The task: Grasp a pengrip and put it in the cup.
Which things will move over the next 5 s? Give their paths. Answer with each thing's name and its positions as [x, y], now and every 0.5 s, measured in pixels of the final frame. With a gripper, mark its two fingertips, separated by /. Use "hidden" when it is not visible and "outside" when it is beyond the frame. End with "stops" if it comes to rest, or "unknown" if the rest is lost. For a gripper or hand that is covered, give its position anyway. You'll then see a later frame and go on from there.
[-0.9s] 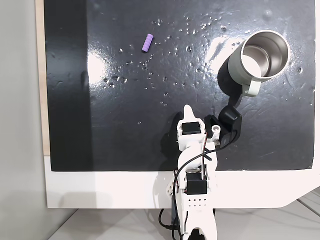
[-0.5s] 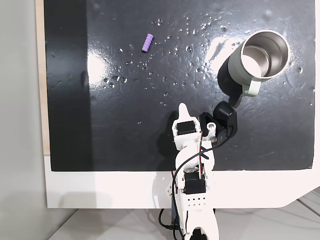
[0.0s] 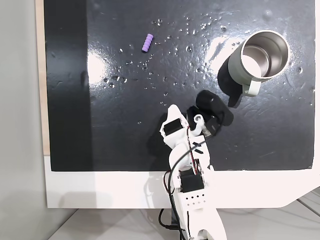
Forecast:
gripper: [175, 104]/[175, 104] [170, 82]/[170, 82] [166, 64]/[166, 64] [166, 52]/[166, 52] [161, 41]/[161, 41] [148, 44]/[141, 37] [154, 46]/[141, 32] [154, 46]/[151, 42] [154, 49]/[153, 49] [177, 42]/[176, 41] [264, 60]/[263, 59]

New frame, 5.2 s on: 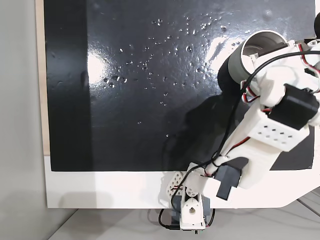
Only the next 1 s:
gripper: [270, 58]/[270, 57] [279, 47]/[279, 47] [283, 49]/[276, 23]

